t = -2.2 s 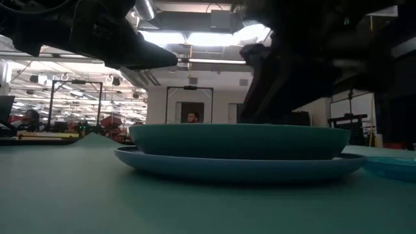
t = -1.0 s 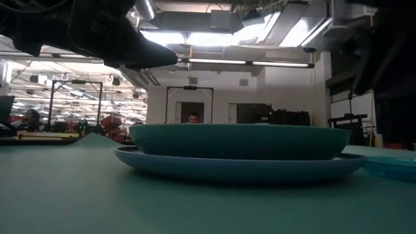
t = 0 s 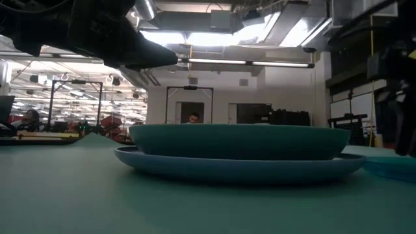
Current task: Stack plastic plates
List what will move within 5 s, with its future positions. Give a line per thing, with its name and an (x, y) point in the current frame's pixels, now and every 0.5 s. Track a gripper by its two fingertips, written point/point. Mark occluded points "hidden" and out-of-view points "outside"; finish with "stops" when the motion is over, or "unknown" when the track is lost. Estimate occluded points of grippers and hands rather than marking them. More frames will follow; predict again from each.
translucent blue plastic plate: (410, 169) (410, 169) (410, 168) (412, 166) (411, 145) (388, 105) (332, 84) (268, 80) (239, 102) (227, 116) hidden
robot's right gripper: (414, 158)/(402, 156) outside/(409, 170) outside/(411, 172) outside outside (395, 97)/(395, 97) (328, 79)/(328, 79) (282, 83)/(282, 83) (258, 100)/(258, 100) (250, 115)/(250, 115) (249, 122)/(249, 122)

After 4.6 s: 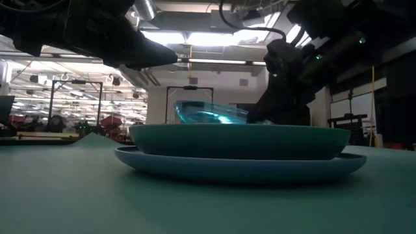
robot's left gripper: (176, 59)/(174, 56) (176, 58)/(174, 56) (176, 58)/(174, 56) (180, 59)/(178, 57) (181, 55)/(180, 52) (166, 42)/(164, 37) (146, 46)/(144, 41) (128, 56)/(126, 52) (121, 59)/(119, 55) (119, 59)/(116, 55) (117, 67)/(114, 62)
robot's right gripper: (250, 118)/(250, 118) (249, 122)/(249, 122) (250, 114)/(253, 120) (275, 89)/(275, 94) (290, 63)/(288, 70) (308, 40)/(304, 47) (325, 46)/(321, 52) (339, 42)/(335, 49) (344, 43)/(339, 50) (339, 54)/(334, 60) (335, 59)/(330, 65)

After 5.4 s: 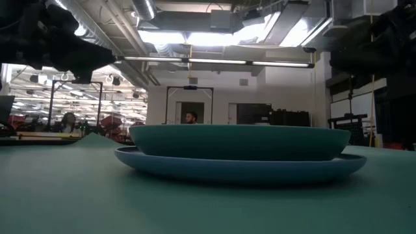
robot's left gripper: (115, 60)/(112, 55) (110, 54)/(106, 49) (104, 52)/(104, 52) stops

